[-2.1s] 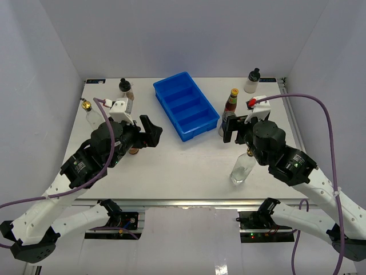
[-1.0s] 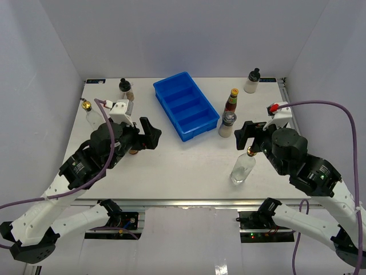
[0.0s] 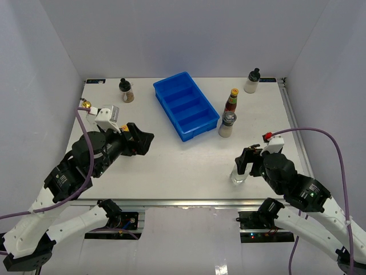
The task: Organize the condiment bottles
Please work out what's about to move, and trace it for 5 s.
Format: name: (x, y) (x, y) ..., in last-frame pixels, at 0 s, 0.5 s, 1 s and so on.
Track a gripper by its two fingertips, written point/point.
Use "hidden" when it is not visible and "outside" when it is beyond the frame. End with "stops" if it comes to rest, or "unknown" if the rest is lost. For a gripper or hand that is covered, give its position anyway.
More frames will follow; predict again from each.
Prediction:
empty glass bottle with gold spout: (243, 167) (243, 167) (242, 166) (236, 158) (222, 136) (202, 102) (188, 78) (188, 70) (188, 64) (185, 67) (184, 66)
robot's left gripper: (134, 132)/(153, 134) (130, 132)/(149, 134) (124, 132)/(143, 134) (128, 132)/(147, 134) (143, 127)/(163, 129) (144, 121)/(165, 122) (143, 120)/(164, 120) (145, 121)/(166, 121) (144, 121)/(165, 122) (142, 121)/(163, 122) (141, 122)/(162, 123)
robot's right gripper: (236, 159)/(257, 157) (233, 161)/(254, 159) (236, 160)/(251, 159) (232, 157)/(246, 155) (215, 131)/(229, 126) (194, 92)/(207, 85) (183, 70)/(194, 64) (184, 65)/(194, 60) (181, 54)/(192, 49) (180, 61)/(190, 55) (179, 56)/(189, 51)

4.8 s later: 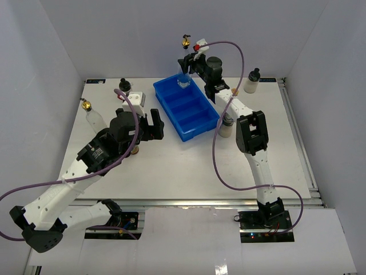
robot's left gripper: (141, 122)/(163, 123) (140, 122)/(161, 123) (140, 122)/(161, 124) (141, 124)/(162, 125) (141, 124)/(162, 126) (124, 107)/(145, 103) (87, 117)/(103, 105) (86, 126)/(99, 115) (87, 124)/(99, 114) stops
robot's right gripper: (179, 59)/(189, 53) (178, 60)/(188, 55) (178, 63)/(188, 58) (179, 67)/(188, 63) (175, 68)/(189, 61) (192, 69)/(209, 65) (208, 101)/(225, 101) (211, 119)/(227, 115) stops

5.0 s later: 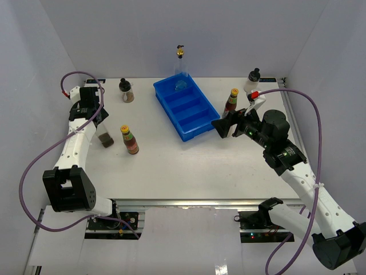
gold-spout glass bottle with dark contents: (98, 127) (102, 124) (112, 107) (129, 93) (143, 83) (151, 79) (159, 75) (167, 72) (164, 73) (164, 76) (165, 78)
robot's left gripper: (89, 125)/(99, 117) (93, 122)/(104, 114) (103, 101)/(114, 94) (120, 89)/(132, 84) (137, 76)/(149, 77) (150, 60)/(161, 65) (159, 65)/(168, 70) (161, 60)/(170, 67) (159, 63)/(167, 70) (159, 69)/(166, 75) (161, 70)/(168, 77)

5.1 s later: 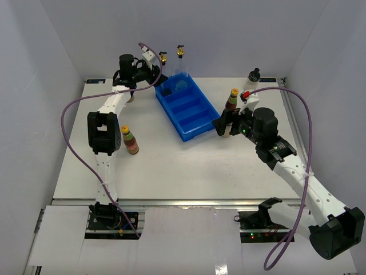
yellow-capped sauce bottle: (130, 141) (130, 141) (130, 141) (130, 141) (130, 141) (130, 141) (130, 141) (129, 141) (129, 140) (130, 140) (139, 132)
robot's left gripper: (161, 71)/(168, 78) (161, 71)/(168, 77) (157, 67)/(168, 76) (147, 61)/(161, 67) (117, 70)/(135, 68) (110, 122)/(126, 119) (118, 131)/(131, 128) (121, 135)/(130, 133) (121, 134)/(132, 132) (123, 133)/(131, 132) (132, 125)/(141, 125)
robot's right gripper: (213, 121)/(230, 116) (212, 121)/(229, 116) (212, 121)/(229, 116) (213, 122)/(230, 117) (216, 124)/(232, 118) (215, 129)/(230, 123) (215, 131)/(231, 125) (215, 132)/(231, 126) stops

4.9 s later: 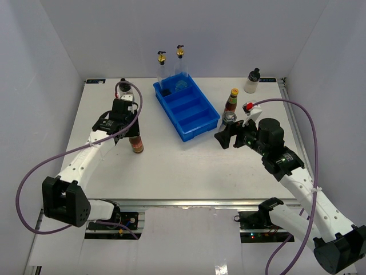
yellow-capped sauce bottle: (135, 139) (151, 110) (168, 97) (175, 91) (177, 88) (176, 91) stops
robot's left gripper: (128, 131)/(137, 131) (140, 106)/(148, 106) (166, 82)/(174, 84) (172, 81)/(180, 83) (174, 76)/(181, 79) (174, 85)/(181, 87) (174, 85)/(181, 88) (169, 84)/(182, 88) (161, 78)/(179, 83) (159, 110)/(176, 114) (160, 118)/(176, 123)
robot's right gripper: (215, 134)/(231, 128) (215, 133)/(231, 128) (215, 133)/(231, 128) (215, 132)/(231, 126) (215, 132)/(231, 126) (215, 131)/(232, 126) (216, 131)/(232, 126) (216, 131)/(232, 126) (218, 123)/(236, 119) (224, 103)/(243, 101) (226, 96)/(245, 95)

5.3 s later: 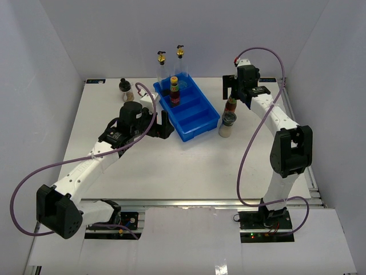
yellow-capped sauce bottle: (231, 104) (231, 103) (234, 103) (223, 87) (209, 80) (194, 80) (192, 79) (190, 84) (190, 88) stops
robot's left gripper: (158, 124)/(174, 128) (157, 125)/(173, 130) (157, 125)/(173, 130) (149, 119)/(167, 124) stops
robot's right gripper: (226, 94)/(244, 92) (227, 96)/(239, 94) (231, 95)/(239, 94) (226, 72)/(234, 70) (195, 62)/(203, 60) (188, 70)/(195, 67) (186, 69)/(193, 66) (185, 77)/(192, 74) (187, 81)/(194, 79) (185, 76)/(200, 72) (221, 48)/(241, 48)

